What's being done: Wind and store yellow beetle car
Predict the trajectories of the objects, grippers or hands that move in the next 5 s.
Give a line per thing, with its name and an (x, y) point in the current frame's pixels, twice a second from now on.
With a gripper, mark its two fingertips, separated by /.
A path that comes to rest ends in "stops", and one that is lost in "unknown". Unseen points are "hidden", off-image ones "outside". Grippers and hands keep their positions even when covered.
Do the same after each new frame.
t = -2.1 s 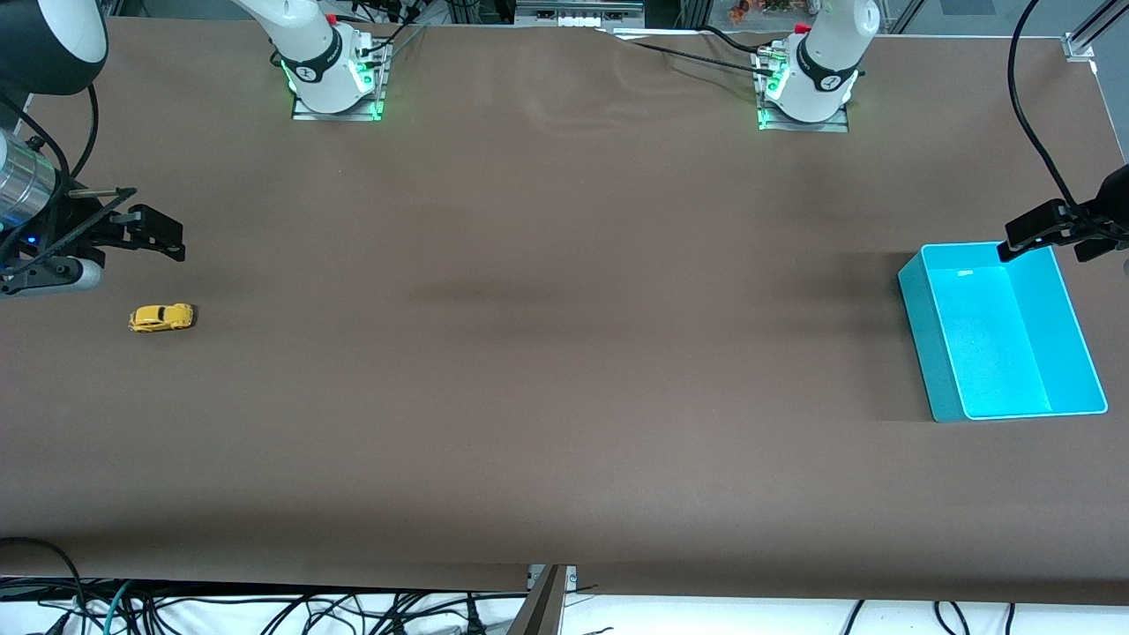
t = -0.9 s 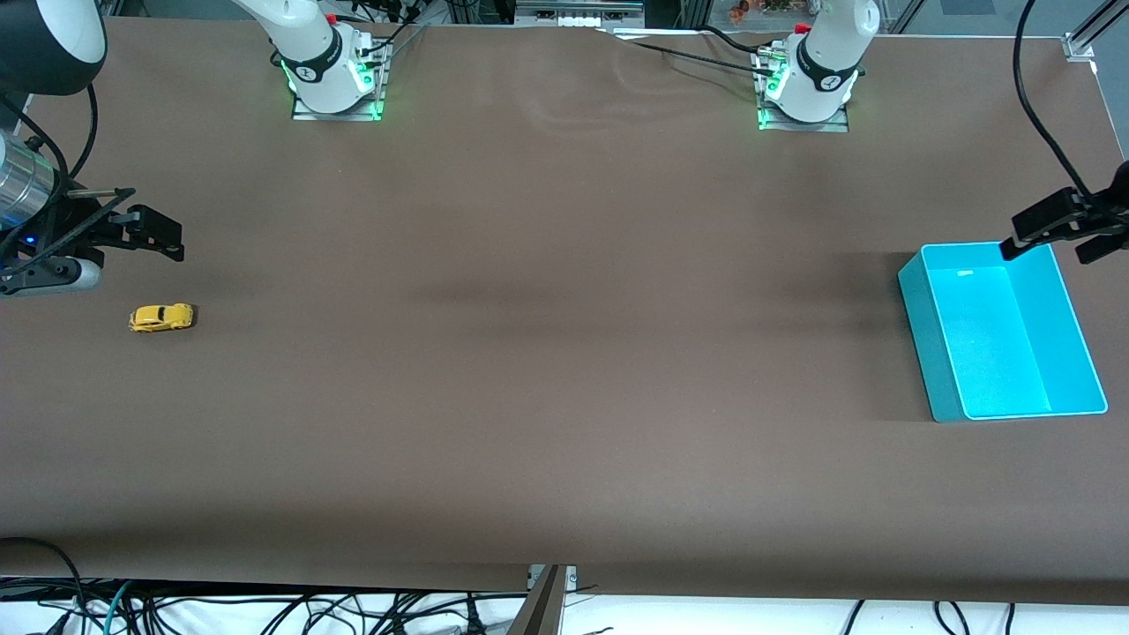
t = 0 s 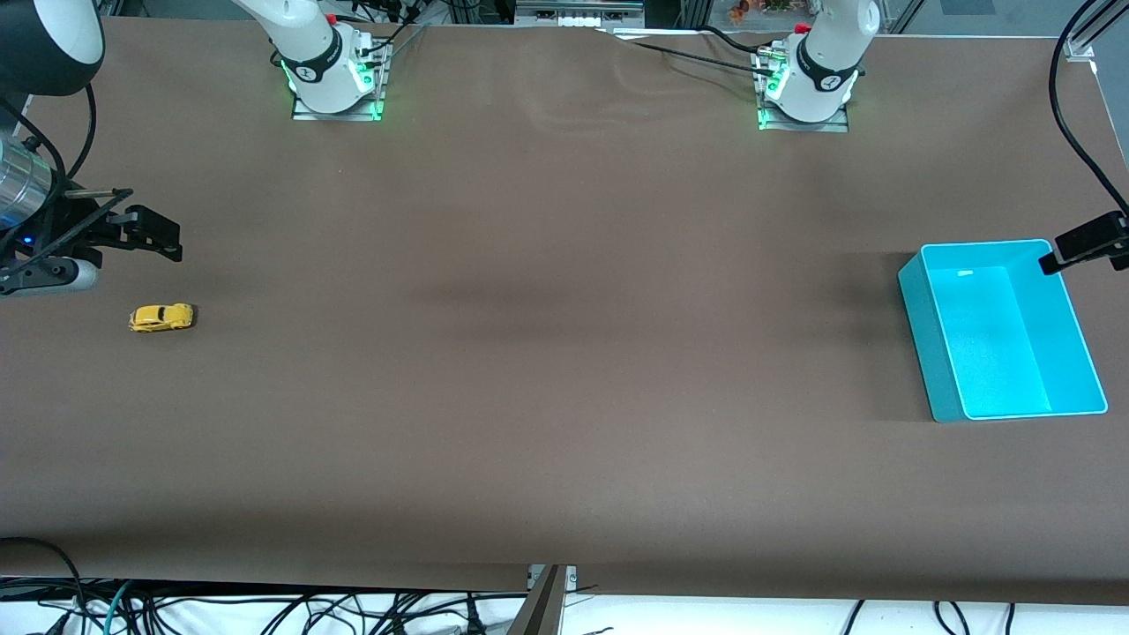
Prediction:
robot's left gripper: (1045, 266)/(1111, 262) (1042, 267)/(1109, 261) (1054, 255)/(1127, 247) (1027, 254)/(1097, 248) (981, 234)/(1054, 236) (968, 169)/(1047, 172) (991, 170)/(1068, 169) (986, 176)/(1061, 175) stops
robot's right gripper: (100, 265)/(172, 258) (100, 265)/(172, 258) (103, 265)/(175, 259) (131, 272)/(198, 263) (104, 299)/(160, 265) (118, 328)/(153, 284) (119, 329)/(140, 282) (117, 330)/(126, 284) (140, 337)/(141, 292) stops

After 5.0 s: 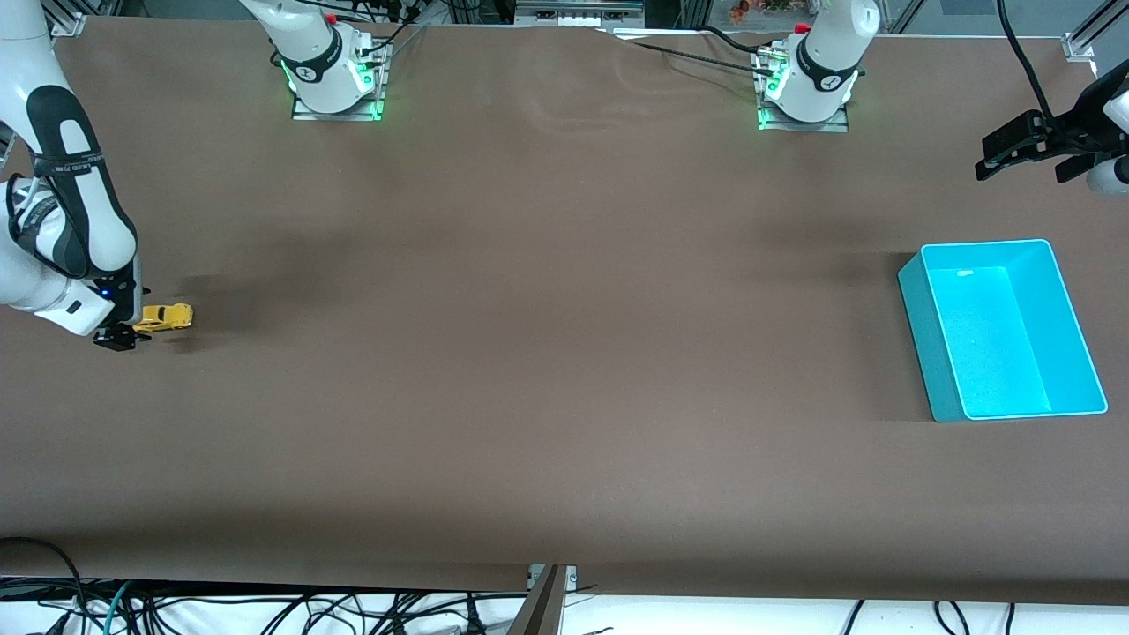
yellow toy beetle car: (162, 317) (162, 317) (163, 318) (172, 321) (175, 324) (160, 323) (141, 319) (125, 316) (111, 315) (94, 312) (127, 315)
robot's right gripper: (148, 339)/(147, 297) (152, 337)/(151, 300) (154, 329)/(153, 310) (165, 334)/(167, 314) (169, 335)/(171, 316) (149, 333)/(152, 314) (130, 328)/(134, 309) (115, 326)/(119, 307) (101, 325)/(106, 306) (84, 323)/(89, 304) (95, 336)/(102, 302)

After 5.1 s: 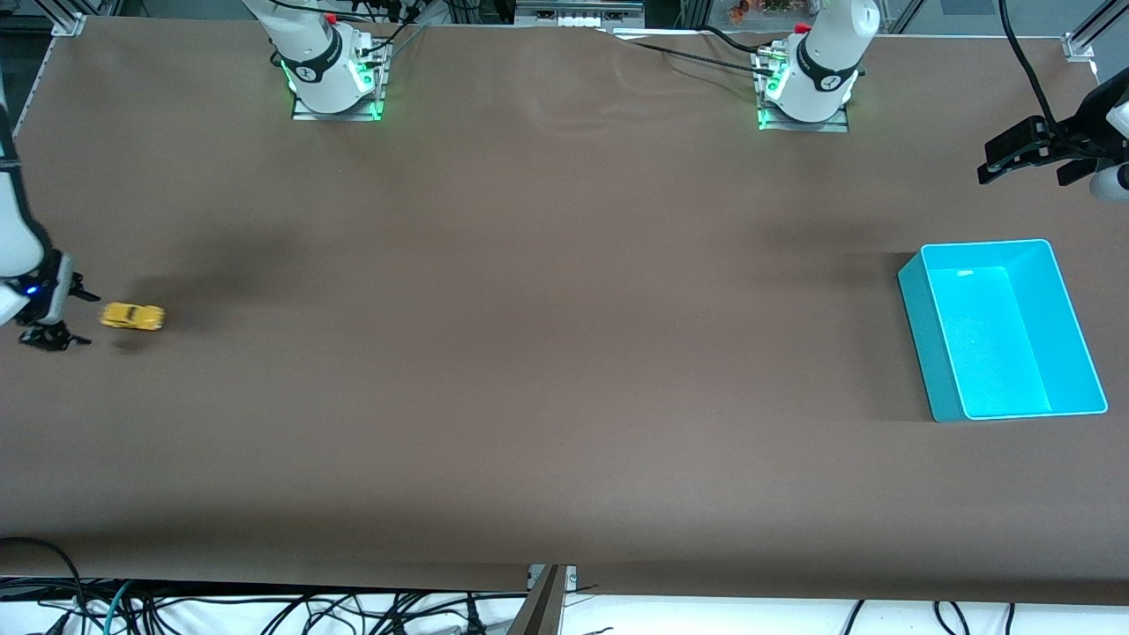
yellow toy beetle car: (132, 316) (305, 334) (488, 353) (635, 367) (704, 373) stops
robot's left gripper: (983, 176)/(1057, 176) (983, 176)/(1057, 176) (983, 176)/(1057, 177) (982, 178)/(1055, 179) (982, 179)/(1055, 179) (975, 182)/(1046, 182) (971, 180)/(1041, 181) (906, 224)/(971, 231) (773, 290)/(829, 306) (726, 330)/(768, 363) (714, 348)/(733, 394)
robot's right gripper: (91, 343)/(99, 305) (52, 385)/(67, 334) (44, 380)/(74, 326) (66, 357)/(120, 318) (127, 331)/(188, 299) (99, 326)/(172, 298) (37, 274)/(113, 252) (54, 244)/(127, 232) (74, 253)/(144, 243) stops

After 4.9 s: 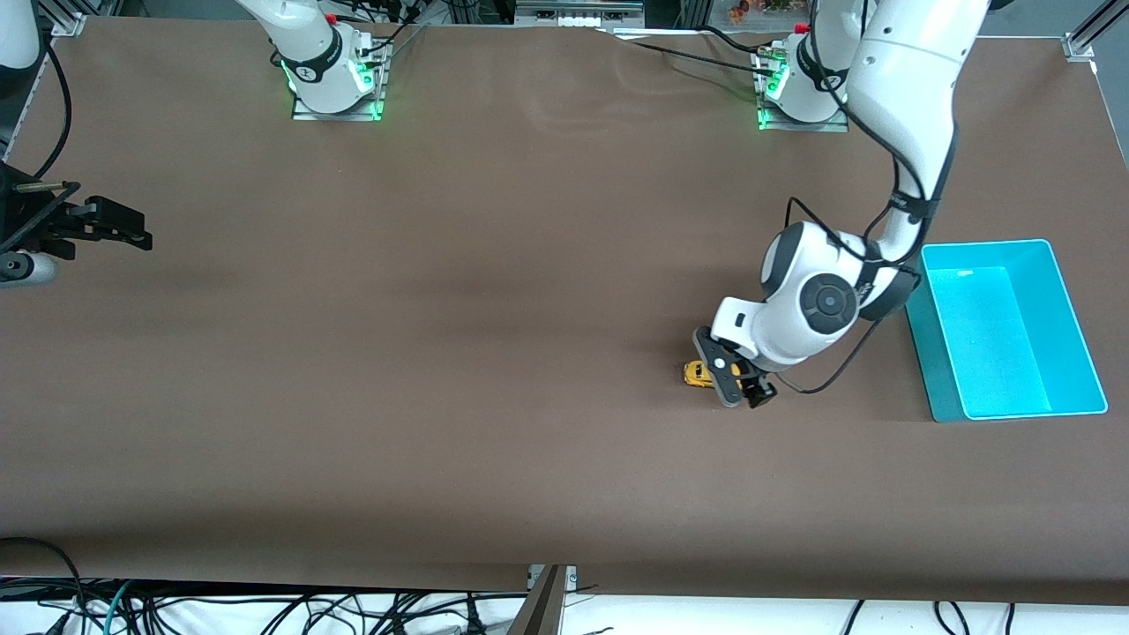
yellow toy beetle car: (713, 374) (713, 374) (714, 375) (738, 377) (826, 338) (914, 298) (989, 264) (982, 263) (978, 274) (975, 285) (968, 289)
robot's left gripper: (717, 348)/(739, 393) (716, 355)/(726, 401) (711, 361)/(716, 394) (723, 374)/(725, 396) (794, 347)/(800, 371) (914, 282)/(925, 306) (987, 254)/(999, 275) (979, 251)/(992, 271) (986, 258)/(999, 278) (981, 275)/(991, 296) (955, 280)/(963, 301)

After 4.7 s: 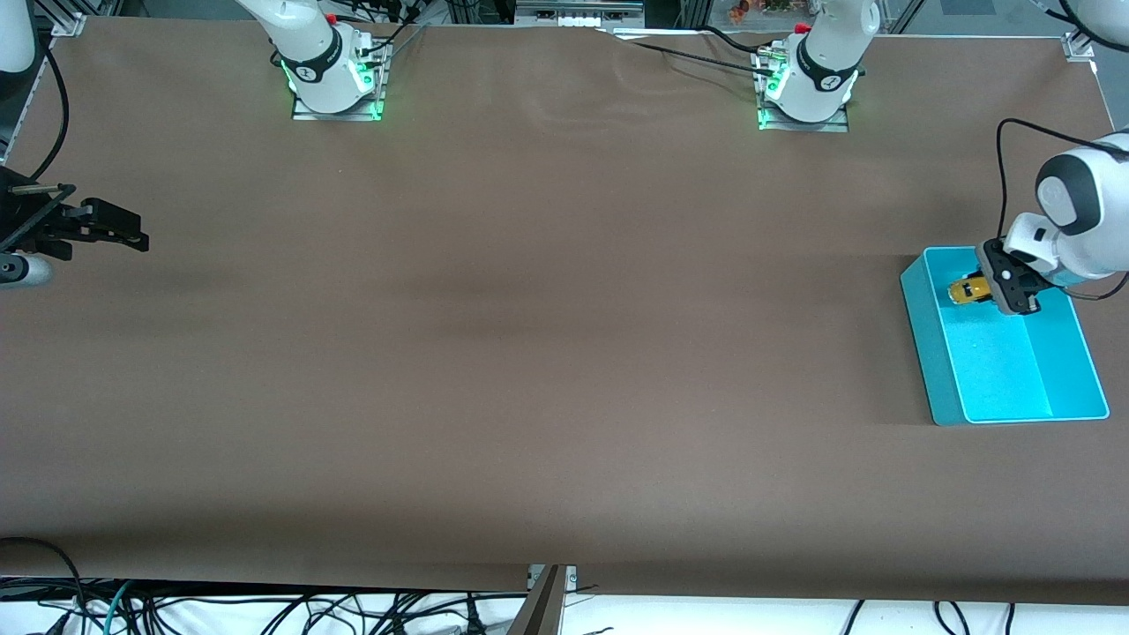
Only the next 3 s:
robot's left gripper: (975, 279)/(984, 300) (951, 277)/(961, 304) (965, 272)/(992, 312) (1003, 252)/(1048, 296) (974, 215)/(1036, 254) (955, 194)/(1028, 215) (946, 203)/(1020, 208)

